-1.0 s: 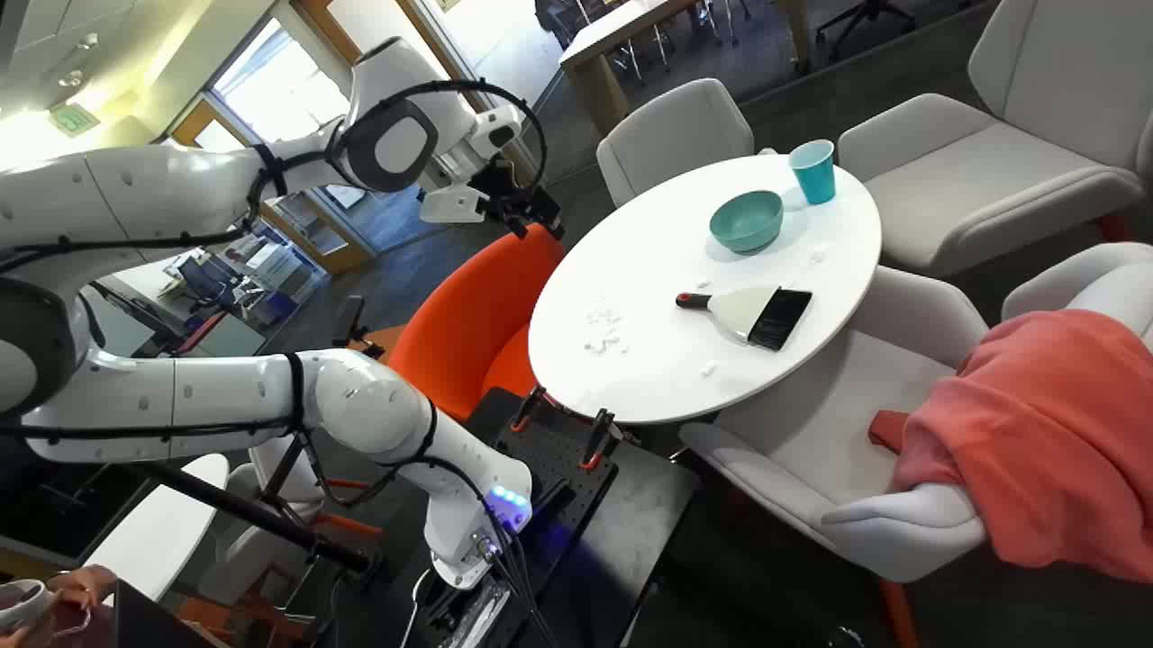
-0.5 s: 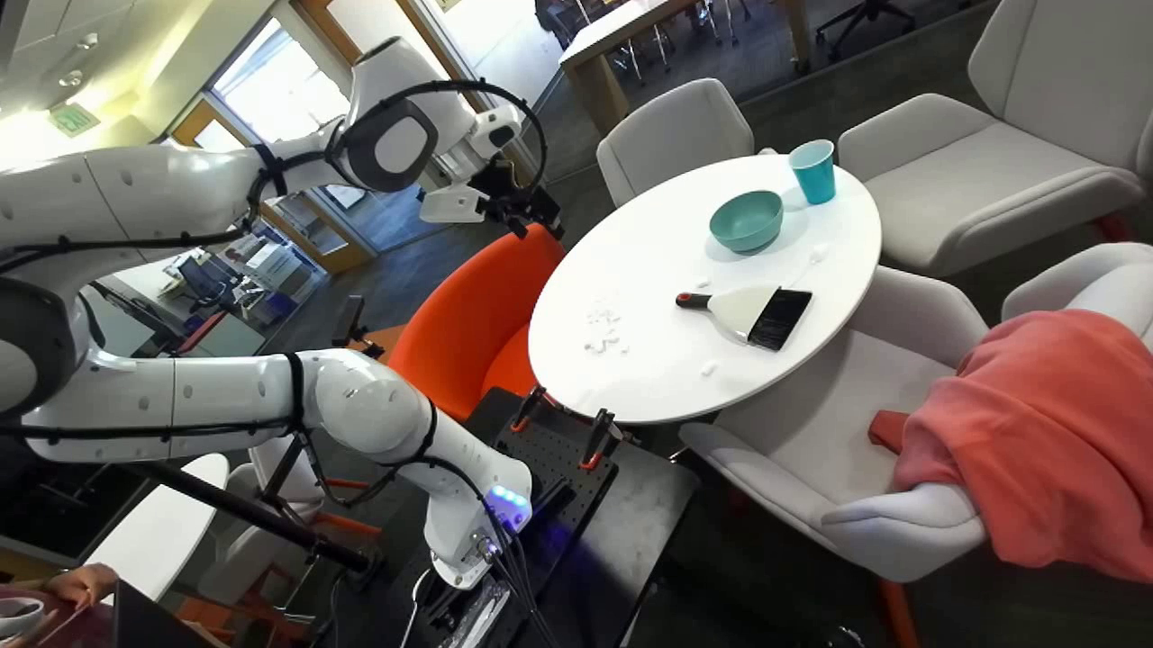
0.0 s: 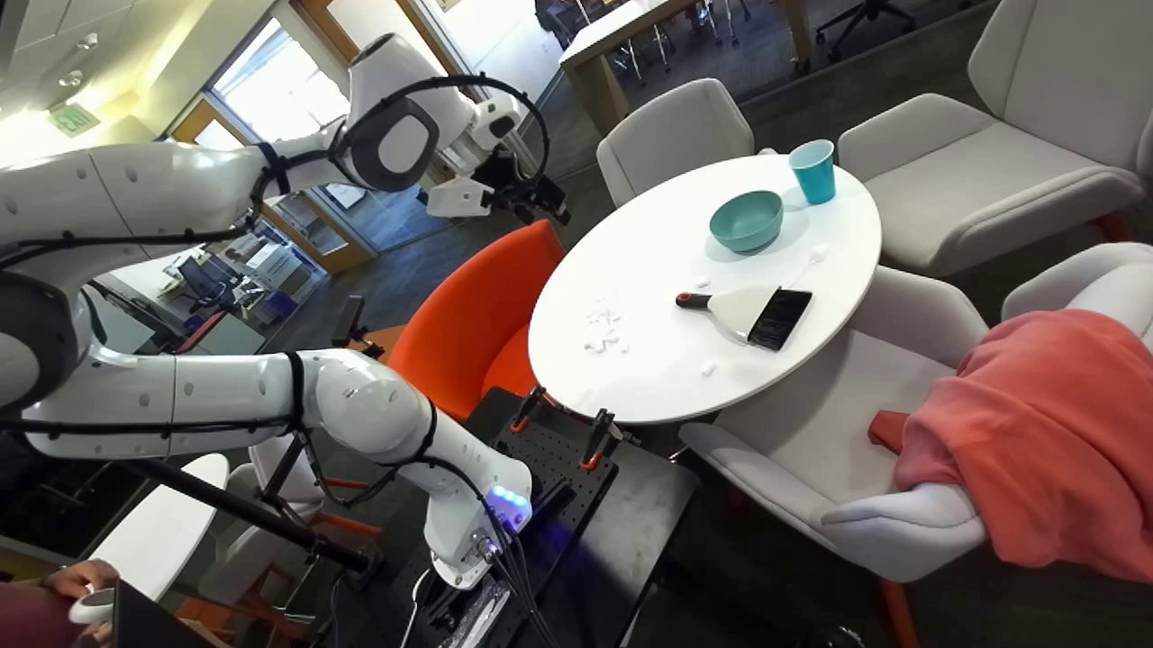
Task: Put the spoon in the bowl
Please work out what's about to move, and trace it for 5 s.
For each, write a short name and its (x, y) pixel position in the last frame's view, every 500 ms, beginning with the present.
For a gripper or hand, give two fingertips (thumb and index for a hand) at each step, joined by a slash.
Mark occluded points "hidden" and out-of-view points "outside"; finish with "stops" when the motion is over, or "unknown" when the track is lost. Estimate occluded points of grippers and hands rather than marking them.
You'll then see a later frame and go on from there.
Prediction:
small white plastic spoon: (811, 263) (811, 263) (811, 263) (811, 263) (811, 263) (811, 263) (811, 263) (811, 263) (811, 263) (812, 263) (782, 243)
gripper: (568, 218)/(534, 219) (646, 163)/(612, 167) (715, 190)/(680, 188) (720, 190)/(685, 189) (758, 225)/(724, 218) (797, 247)/(761, 239) (818, 259)/(782, 251) (822, 268)/(787, 261) (819, 269)/(800, 265) (814, 265)/(812, 265) (809, 244)/(808, 244)

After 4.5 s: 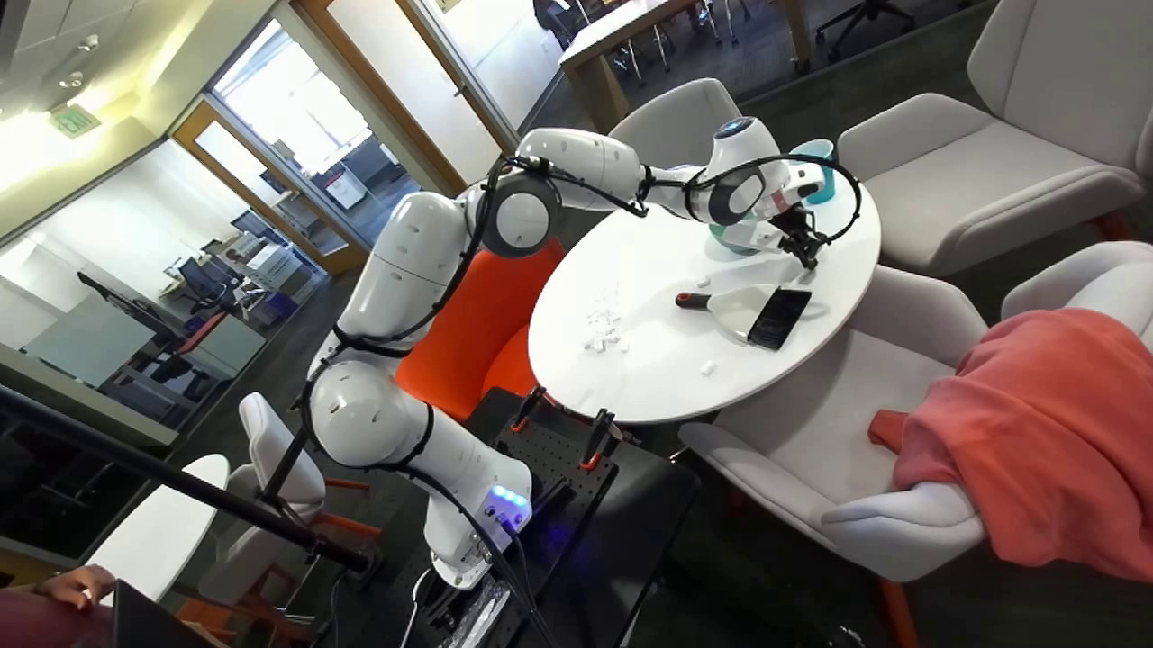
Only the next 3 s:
small white plastic spoon: (813, 263) (780, 242) (747, 220) (723, 204) (735, 207) (746, 210) (753, 212)
human hand: (77, 601)/(94, 599) (77, 600)/(109, 587) (76, 599)/(125, 575) (76, 598)/(137, 566) stops
gripper: (815, 265)/(812, 264) (808, 241)/(807, 241) (765, 209)/(763, 209) (715, 200)/(714, 201) (717, 208)/(716, 209) (741, 206)/(718, 209) unknown

